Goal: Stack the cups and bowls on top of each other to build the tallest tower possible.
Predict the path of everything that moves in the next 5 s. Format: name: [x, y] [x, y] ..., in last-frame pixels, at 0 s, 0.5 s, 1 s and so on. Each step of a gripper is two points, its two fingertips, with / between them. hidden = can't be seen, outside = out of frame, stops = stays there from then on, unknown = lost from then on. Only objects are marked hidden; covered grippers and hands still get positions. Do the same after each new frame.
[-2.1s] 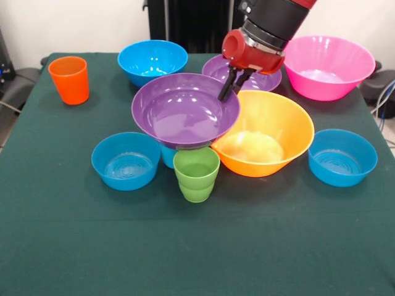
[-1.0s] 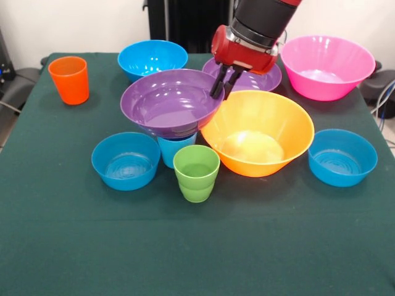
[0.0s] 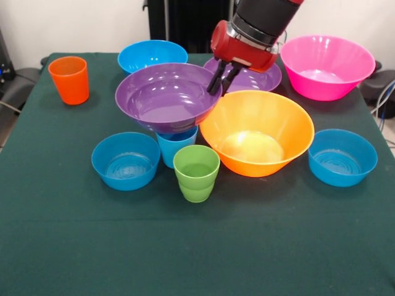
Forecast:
purple shallow bowl: [169, 98] [171, 101] [173, 103] [174, 107] [176, 109] [180, 110] [184, 111] [189, 113] [194, 114] stops
gripper: [218, 94]/[218, 94] [217, 97]/[217, 97] [220, 101]/[220, 101] [221, 103]/[221, 103] [224, 106]/[224, 106] [228, 107]/[228, 107] [233, 109]/[233, 109] [237, 110]/[237, 110] [241, 113]/[241, 113] stops

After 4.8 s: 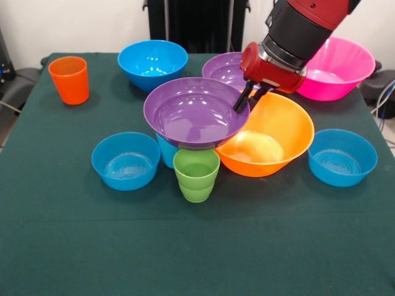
purple shallow bowl: [197, 113] [196, 113] [196, 114] [199, 120] [201, 123] [201, 122] [201, 119] [202, 119] [203, 119] [209, 118] [209, 118]
gripper: [243, 112]/[243, 112] [243, 112]/[243, 112] [243, 113]/[243, 113] [246, 117]/[246, 117] [250, 120]/[250, 120] [250, 120]/[250, 120] [249, 117]/[249, 117] [250, 117]/[250, 117] [250, 117]/[250, 117] [260, 120]/[240, 114] [260, 120]/[240, 114]

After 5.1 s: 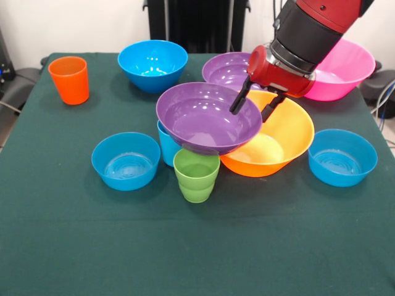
purple shallow bowl: [209, 118] [209, 118] [209, 118] [208, 118] [208, 118] [246, 129] [256, 135] stops
gripper: [260, 120]/[240, 114] [260, 120]/[240, 114] [260, 120]/[241, 114] [262, 121]/[242, 114] [265, 119]/[244, 112] [267, 117]/[245, 109] [265, 113]/[244, 105] stops

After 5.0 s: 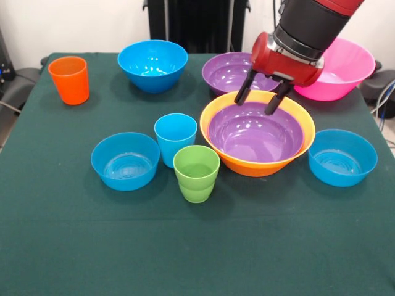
gripper: [268, 112]/[246, 105] [270, 101]/[246, 94] [258, 95]/[233, 87] [250, 103]/[225, 97] [222, 111]/[198, 105] [234, 112]/[209, 107] [251, 106]/[226, 101] [265, 97]/[240, 93] [267, 104]/[241, 101] [237, 116]/[211, 113] [234, 112]/[208, 109]

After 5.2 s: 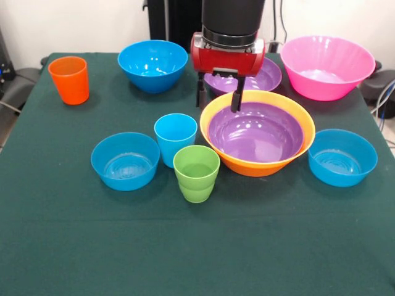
gripper: [233, 110]/[208, 107] [227, 107]/[203, 105] [194, 107]/[170, 103] [145, 104]/[123, 100] [109, 102]/[87, 97] [101, 115]/[80, 111] [112, 129]/[91, 126] [118, 135]/[96, 133] [114, 140]/[92, 139] [115, 143]/[94, 141] [119, 145]/[101, 144]

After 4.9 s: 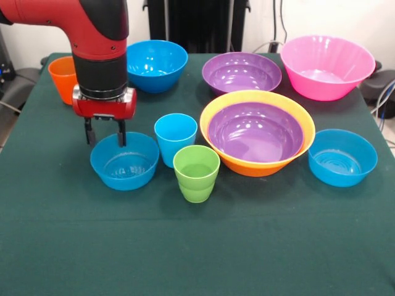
light blue cup: [176, 141] [184, 124] [186, 113] [181, 113] stops
translucent blue bowl: [125, 161] [137, 156] [141, 156] [140, 155] [138, 153] [143, 152] [140, 147] [126, 139] [110, 136] [93, 140] [87, 144]
gripper: [119, 145]/[97, 143] [113, 147]/[112, 147] [113, 147]/[113, 147] [109, 145]/[109, 145] [108, 145]/[108, 145] [113, 146]/[113, 146] [110, 139]/[110, 139] [97, 130]/[97, 130] [82, 129]/[82, 129] [59, 133]/[59, 133] [57, 138]/[57, 138]

